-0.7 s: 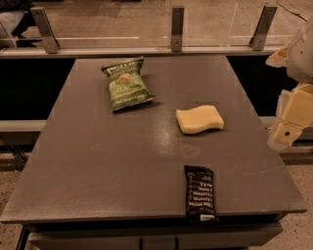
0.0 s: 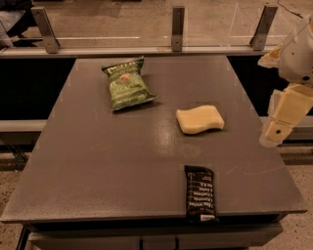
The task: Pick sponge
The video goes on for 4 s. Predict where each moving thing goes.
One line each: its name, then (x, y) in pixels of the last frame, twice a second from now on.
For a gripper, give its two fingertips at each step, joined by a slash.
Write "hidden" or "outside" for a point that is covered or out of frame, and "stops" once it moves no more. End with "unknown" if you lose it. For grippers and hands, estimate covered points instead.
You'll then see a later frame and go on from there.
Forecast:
yellow sponge: (200, 120) (200, 120) (200, 120) (200, 120) (200, 120) (200, 119) (201, 116) (204, 111) (210, 102)
robot gripper: (267, 144)/(260, 63) (245, 137)/(239, 66) (223, 130)/(219, 68) (204, 129)/(203, 75) (197, 137)/(198, 87) (194, 136)/(194, 99) (193, 131)/(193, 104) (195, 124)/(195, 101) (202, 115)/(201, 90)

